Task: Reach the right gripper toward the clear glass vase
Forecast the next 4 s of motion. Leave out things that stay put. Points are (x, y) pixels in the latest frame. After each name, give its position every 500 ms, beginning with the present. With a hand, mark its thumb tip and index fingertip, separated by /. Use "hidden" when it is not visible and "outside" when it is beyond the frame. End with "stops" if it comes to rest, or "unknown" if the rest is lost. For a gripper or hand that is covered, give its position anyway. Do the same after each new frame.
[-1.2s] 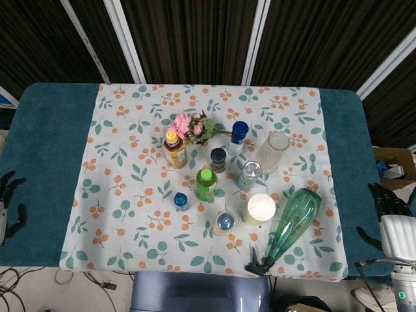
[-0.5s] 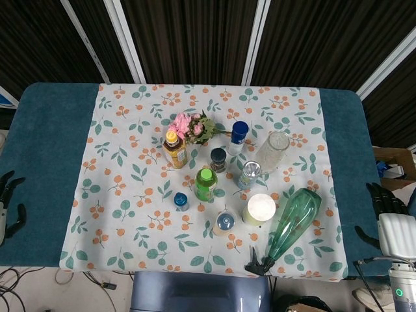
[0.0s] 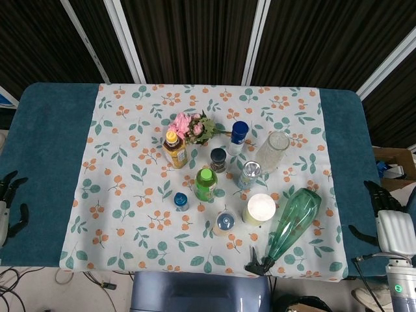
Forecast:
left robot hand: (23, 204)/(28, 179) (23, 203)/(27, 178) (21, 203)/(25, 178) (18, 203)/(21, 178) (16, 203)/(20, 177) stops
right robot hand: (349, 226)/(364, 181) (329, 195)/(350, 151) (299, 168)/(321, 128) (276, 158)/(296, 122) (269, 163)/(287, 128) (265, 165)/(282, 130) (263, 163)/(277, 132) stops

